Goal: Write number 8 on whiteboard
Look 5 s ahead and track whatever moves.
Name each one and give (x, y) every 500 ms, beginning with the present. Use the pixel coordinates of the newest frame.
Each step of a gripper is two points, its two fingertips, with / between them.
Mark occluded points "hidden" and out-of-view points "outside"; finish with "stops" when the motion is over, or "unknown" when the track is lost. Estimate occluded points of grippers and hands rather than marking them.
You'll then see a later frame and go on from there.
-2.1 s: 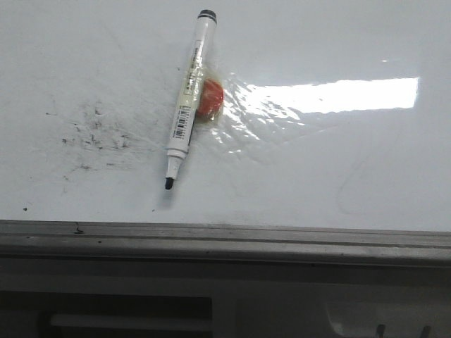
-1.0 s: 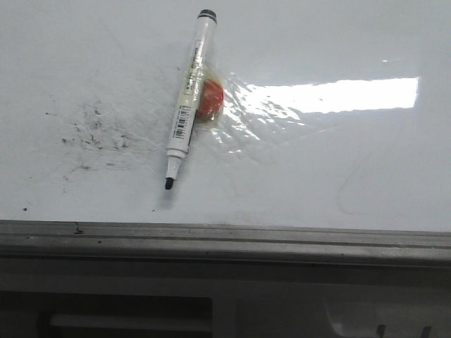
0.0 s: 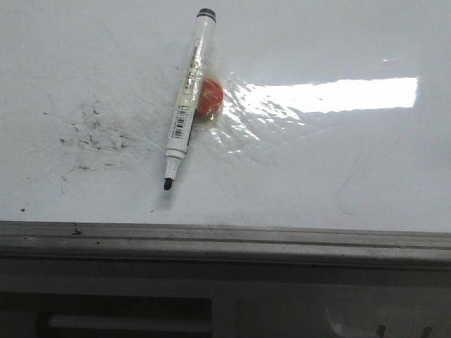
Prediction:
white marker with red magnet: (192, 97) (192, 97) (192, 97) (192, 97) (192, 97) (197, 114) (192, 53) (192, 25) (193, 20) (187, 6) hidden
left gripper: outside outside outside (151, 110)/(110, 121) (209, 142)/(182, 141) (166, 211)/(149, 190) (157, 174)/(146, 137) (152, 159)/(147, 116) (156, 149)/(151, 109) (168, 107)/(152, 72) outside
right gripper: outside outside outside outside outside outside (196, 8)/(211, 0) (171, 24)/(193, 13) (137, 42)/(166, 27) (141, 25)/(166, 14) outside

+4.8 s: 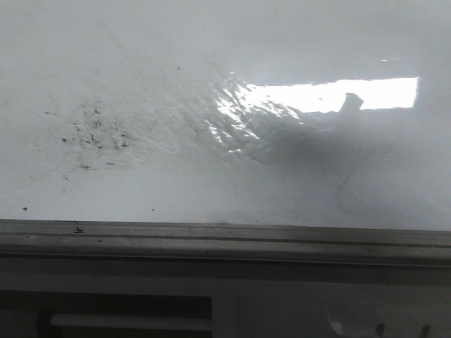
white marker with red magnet: hidden hidden (388, 0) (366, 0) (380, 13) (419, 38) (384, 57) (375, 12) (363, 2) (344, 12) (325, 22)
right gripper: outside outside (366, 0)/(377, 0) (344, 8)/(356, 0) (355, 23)/(367, 13) (398, 50)/(410, 40) (365, 70)/(378, 60) (359, 19)/(371, 12) (347, 12)/(359, 3) (322, 30)/(338, 17) (297, 48)/(317, 32)

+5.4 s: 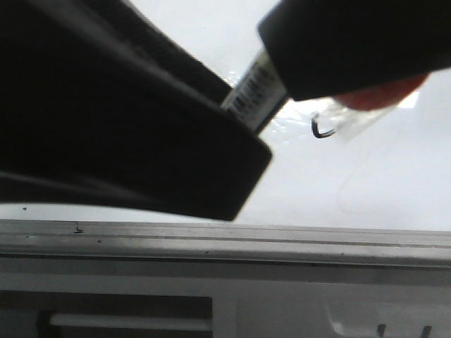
white marker with red magnet: (310, 30) (310, 38) (310, 46) (306, 49) (278, 65) (229, 91) (197, 81) (202, 73) (206, 64) (214, 62) (219, 74)
left gripper: (252, 183)/(233, 127) (279, 191)/(242, 134) (306, 199)/(252, 140) (320, 210)/(266, 156) (294, 214)/(258, 174) (243, 192)/(211, 169) (210, 163)/(182, 151) (215, 146)/(189, 139) (221, 129)/(196, 127) (229, 121)/(204, 123) (245, 125)/(209, 127)
right gripper: (276, 62)/(300, 44) (278, 70)/(301, 52) (279, 78)/(303, 60) (279, 89)/(298, 57) (278, 97)/(289, 46) outside outside outside outside outside outside

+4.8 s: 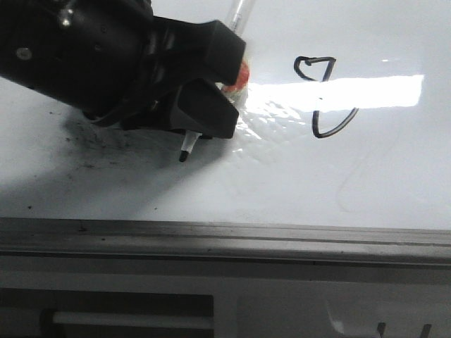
white marker with red magnet: (220, 67) (217, 84) stops
left gripper: (235, 125)/(210, 127) (259, 124)/(207, 128) (244, 65)/(152, 79) outside outside outside outside outside outside outside outside

